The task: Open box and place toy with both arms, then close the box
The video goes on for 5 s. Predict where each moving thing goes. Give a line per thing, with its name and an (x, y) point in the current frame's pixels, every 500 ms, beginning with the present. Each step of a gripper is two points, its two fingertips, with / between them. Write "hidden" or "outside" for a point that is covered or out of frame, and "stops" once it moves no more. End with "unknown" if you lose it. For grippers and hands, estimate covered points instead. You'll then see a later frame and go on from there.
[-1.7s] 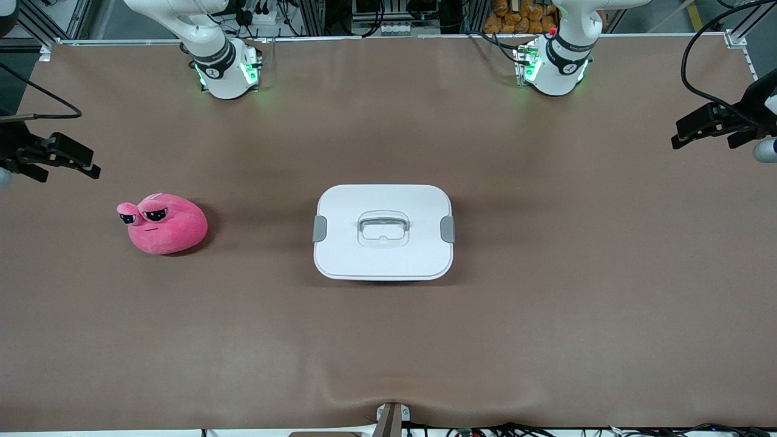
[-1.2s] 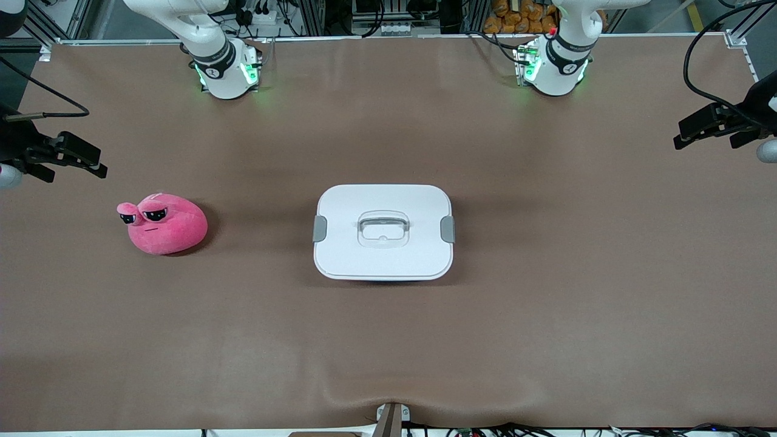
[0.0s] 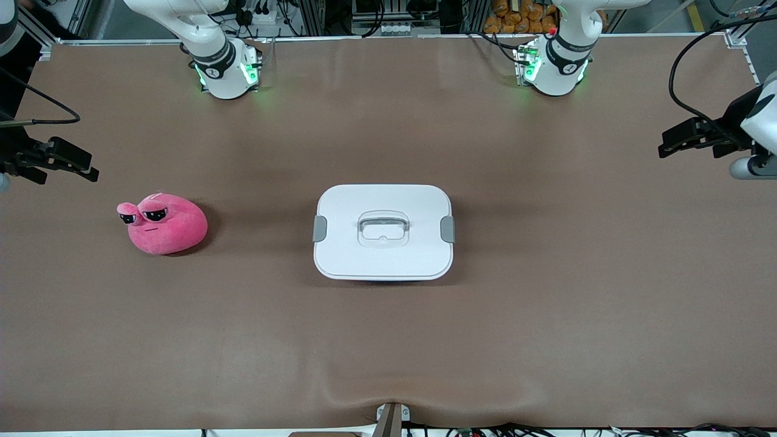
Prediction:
robot's left gripper: (661, 154)/(711, 154) (635, 159)/(684, 160) (595, 171)/(640, 166) (569, 185)/(611, 175) (532, 200)/(572, 184) (506, 222)/(541, 200) (487, 226)/(518, 199) (468, 228)/(495, 199) (460, 232)/(484, 201) (466, 237)/(488, 204) (462, 246)/(476, 209)
robot's right gripper: (47, 179)/(95, 176) (45, 182)/(93, 179) (44, 182)/(92, 179) (37, 183)/(85, 181) (38, 190)/(86, 188) (29, 187)/(76, 187) (29, 186)/(75, 186) (30, 186)/(75, 187) (28, 187)/(73, 188) (24, 188)/(67, 191) (18, 189)/(59, 194)

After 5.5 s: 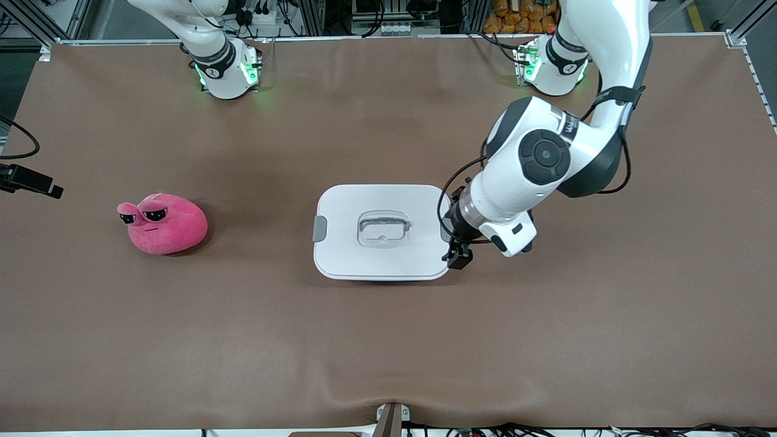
robot's left gripper: (446, 259)/(447, 219) (417, 259)/(415, 220) (394, 250)/(392, 213) (380, 236)/(380, 200) (385, 240)/(386, 205) (387, 238)/(388, 204) (386, 234)/(387, 208) (387, 229)/(388, 206) stops
robot's right gripper: (18, 189)/(60, 194) (17, 188)/(58, 194) (18, 188)/(60, 194) (28, 189)/(69, 193) (29, 189)/(71, 193) (32, 189)/(73, 193) (62, 200)/(102, 202) (83, 212)/(119, 211) (103, 216)/(137, 218) (136, 198)/(166, 212) (139, 197)/(167, 213)

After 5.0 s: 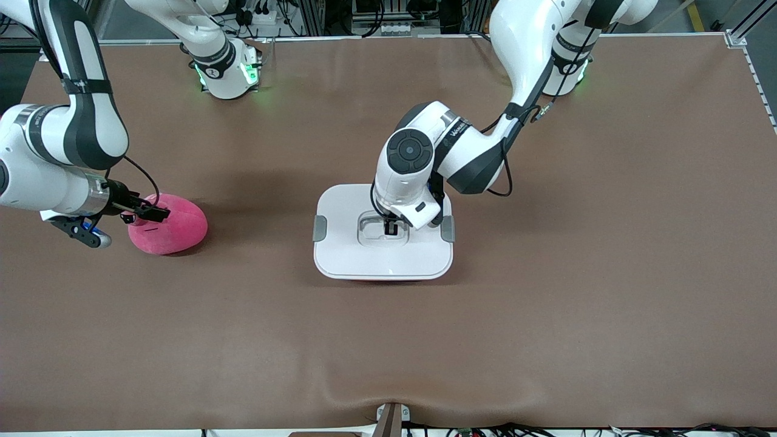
white lid with grey handle: (384, 232) (384, 232) (384, 231) (384, 228) (385, 225) (387, 226) (390, 225) (404, 224) (442, 227) (486, 228) (517, 232)
pink plush toy: (164, 223) (164, 223) (164, 223) (164, 223) (164, 224) (163, 226) (158, 229) (175, 229) (245, 226) (286, 222) (322, 224)
robot's left gripper: (388, 223)/(388, 211) (388, 223)/(389, 213) (389, 222)/(389, 215) (390, 221)/(390, 218) (390, 221)/(390, 218) (393, 224)/(393, 221) (394, 221)/(394, 218) (405, 219)/(405, 216) (451, 224)/(451, 221) (498, 225)/(498, 221) (547, 237)/(547, 234)
robot's right gripper: (139, 197)/(167, 213) (140, 201)/(167, 217) (142, 201)/(169, 217) (141, 202)/(168, 219) (146, 206)/(165, 218) (153, 212)/(156, 215) (137, 217)/(140, 219) (157, 215)/(160, 218) (235, 210)/(237, 214) (280, 203)/(280, 208) (317, 206)/(317, 211)

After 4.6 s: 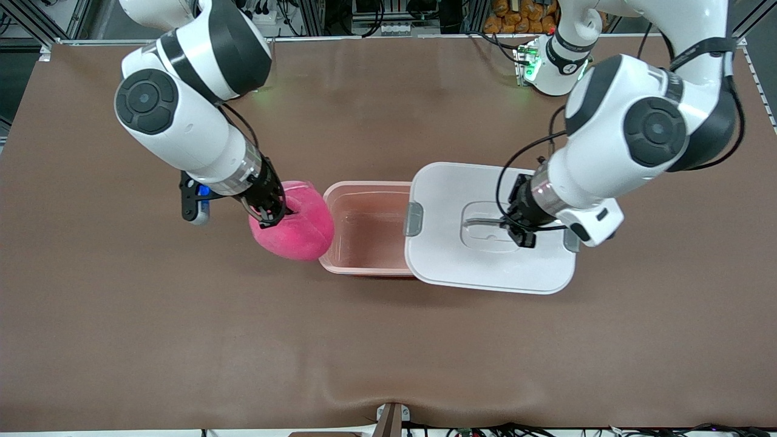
white lid with grey handle: (492, 228) (521, 233) (537, 234) (537, 233) (536, 233) (535, 232) (534, 232) (533, 232) (533, 232) (533, 232) (522, 228)
pink plush toy: (291, 221) (327, 224) (349, 227) (357, 229) (370, 232) (381, 235) (392, 239) (395, 238) (388, 234) stops
robot's left gripper: (505, 226)/(505, 223) (551, 238)/(551, 234) (552, 236)/(553, 233) (552, 235)/(553, 232) (552, 235)/(552, 232) (551, 235)/(551, 231) (549, 234)/(549, 231) (548, 233)/(549, 230) (548, 233)/(548, 230) (547, 233)/(548, 230) (540, 231)/(541, 228)
robot's right gripper: (285, 203)/(286, 208) (324, 207)/(324, 212) (347, 211)/(347, 216) (361, 221)/(359, 225) (368, 222)/(366, 227) (390, 233)/(388, 237) (420, 239)/(418, 242) (426, 237)/(425, 241) (428, 231)/(422, 252) (437, 213)/(427, 246) (399, 206)/(391, 243)

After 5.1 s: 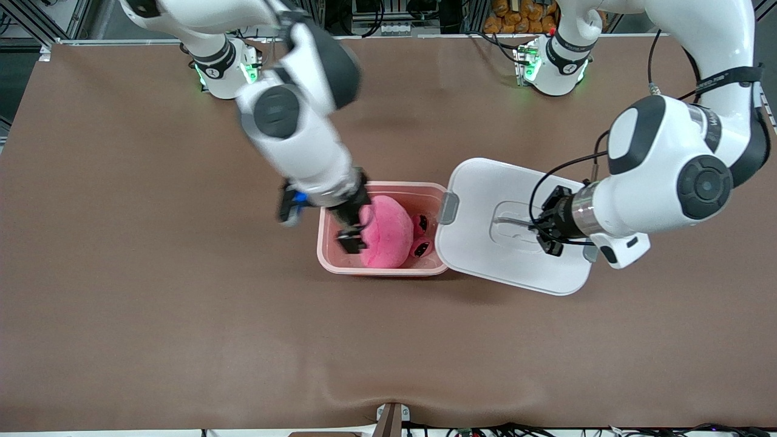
white lid with grey handle: (517, 226) (481, 234) (452, 240) (423, 244) (402, 244) (391, 236) (386, 232) stops
robot's left gripper: (532, 229)/(533, 226) (494, 236)/(494, 233) (463, 242)/(463, 239) (430, 241)/(430, 238) (407, 238)/(407, 235) (393, 229)/(393, 227) (389, 226)/(389, 223) stops
robot's right gripper: (369, 202)/(365, 243) (258, 201)/(265, 244) (152, 177)/(172, 214) (74, 154)/(112, 172) (31, 141)/(83, 140) (14, 114)/(67, 109) (11, 114)/(63, 111) (24, 131)/(74, 132) (19, 134)/(69, 136) (29, 144)/(77, 147) (29, 145)/(77, 147)

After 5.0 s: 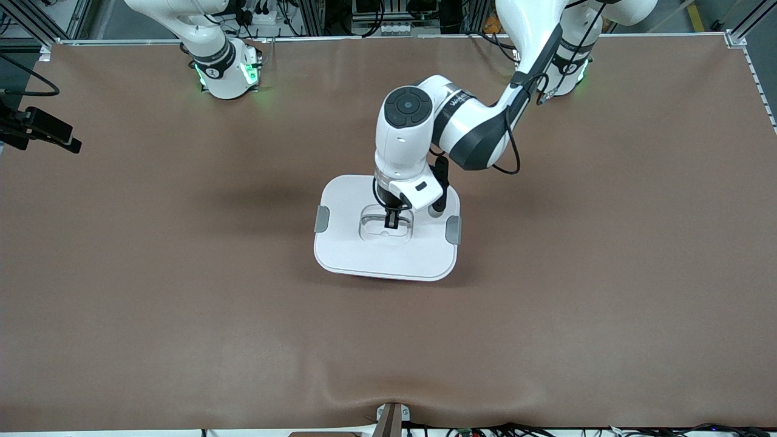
robot's left gripper: (391, 222)/(392, 219) (390, 221)/(390, 218) (392, 220)/(392, 218) (394, 222)/(394, 220) (394, 222)/(394, 219) (392, 221)/(392, 219) (392, 221)/(392, 218) (389, 220)/(389, 217) (389, 220)/(389, 218) (388, 226)/(388, 212) (388, 233)/(387, 200)

